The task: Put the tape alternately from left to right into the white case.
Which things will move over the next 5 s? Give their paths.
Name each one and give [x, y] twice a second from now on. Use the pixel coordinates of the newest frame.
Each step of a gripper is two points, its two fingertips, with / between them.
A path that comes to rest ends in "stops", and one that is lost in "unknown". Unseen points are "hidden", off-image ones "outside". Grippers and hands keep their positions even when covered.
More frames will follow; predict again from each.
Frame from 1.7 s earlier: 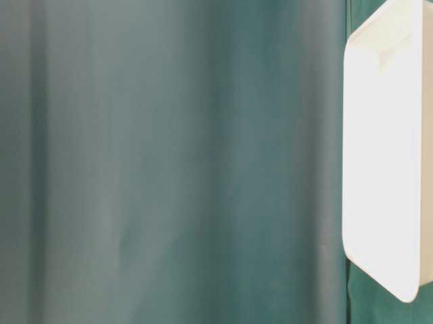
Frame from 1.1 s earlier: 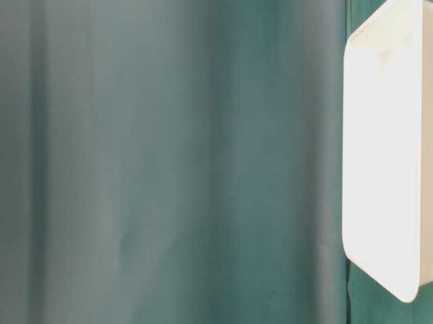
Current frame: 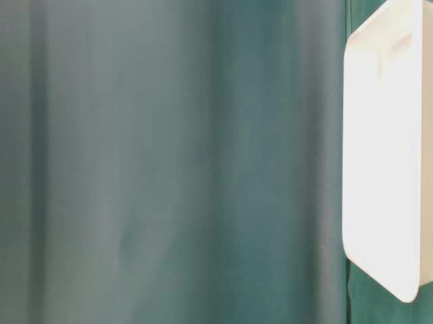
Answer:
right gripper: outside outside [265, 38]/[277, 15] [293, 40]/[309, 16] [307, 30]/[322, 5] [333, 7]/[345, 0] outside outside outside outside outside

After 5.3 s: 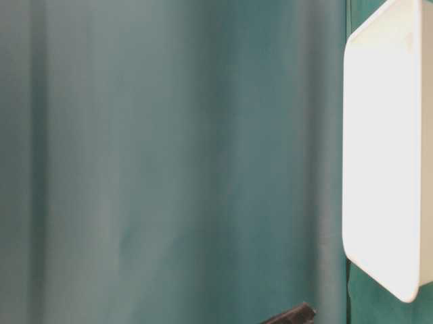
yellow tape roll: hidden hidden hidden hidden hidden hidden [355, 62] [369, 110] [381, 133] [399, 141] [410, 147]
right gripper: outside outside outside outside outside outside [344, 67]/[351, 62] [362, 114]/[366, 110] [377, 136]/[380, 133] [384, 143]/[387, 139] [384, 151]/[388, 147]
left gripper: [311, 307]/[315, 323] [312, 309]/[318, 320] [313, 309]/[319, 319] [313, 309]/[319, 319] [313, 310]/[319, 319] [314, 310]/[319, 319] [314, 310]/[320, 319] [315, 311]/[321, 320] [316, 312]/[322, 321] [319, 314]/[325, 323] [322, 316]/[328, 323]

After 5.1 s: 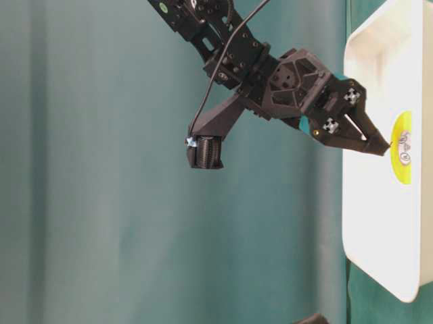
right gripper: [384, 152]/[388, 148] [384, 153]/[390, 149] [355, 145]/[365, 141] [311, 133]/[335, 129] [309, 128]/[333, 119] [337, 111]/[368, 90] [352, 100]/[387, 72] [364, 90]/[403, 57] stops
left gripper: [322, 317]/[328, 323] [322, 317]/[328, 323] [323, 318]/[329, 323] [326, 320]/[333, 323] [327, 320]/[334, 323] [333, 320]/[343, 323] [369, 314]/[390, 323] [399, 308]/[430, 323] outside outside outside

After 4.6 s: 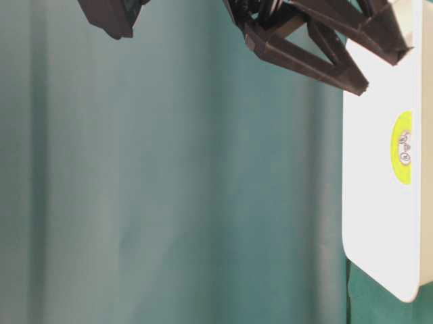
teal tape roll: hidden hidden hidden hidden hidden hidden hidden hidden hidden [403, 253] [379, 241]
right gripper: [364, 90]/[403, 57] [366, 89]/[405, 55] [367, 88]/[408, 52] [372, 84]/[413, 47] [377, 80]/[419, 41] [380, 78]/[421, 38] stops
left gripper: outside outside outside outside outside outside outside outside [429, 277]/[431, 287] [390, 245]/[398, 252] [366, 234]/[371, 239]

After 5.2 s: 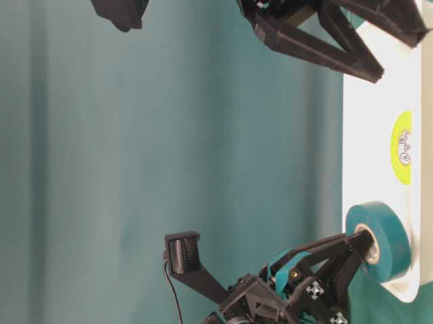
teal tape roll: [378, 242] [373, 234] [396, 220] [400, 210] stops
right gripper: [380, 78]/[421, 38] [380, 78]/[421, 38] [380, 78]/[421, 38] [380, 78]/[421, 38] [380, 78]/[421, 38] [380, 78]/[421, 39] [379, 80]/[420, 41] [393, 106]/[427, 72] [431, 144]/[432, 114] [432, 164]/[432, 141] [432, 172]/[432, 153]
left gripper: [365, 234]/[371, 238] [360, 227]/[366, 230] [346, 228]/[373, 231] [340, 235]/[373, 238] [350, 240]/[387, 252] [366, 247]/[406, 267] [386, 261]/[426, 286] [395, 267]/[432, 296] [403, 274]/[432, 304] [406, 278]/[432, 310] [408, 280]/[432, 313]

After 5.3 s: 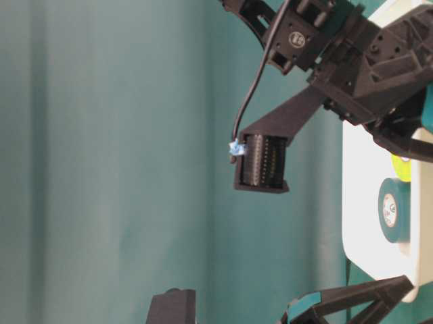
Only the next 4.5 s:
black tape roll: hidden hidden hidden hidden hidden [392, 88] [365, 68] [389, 61] [410, 61] [408, 64]
right gripper: [432, 177]/[432, 161] [432, 174]/[432, 164] [432, 169]/[432, 164] [428, 151]/[428, 146] [402, 122]/[406, 118] [377, 94]/[384, 90] [352, 73]/[358, 69] [351, 63]/[360, 60] [349, 64]/[363, 62] [338, 70]/[359, 68]

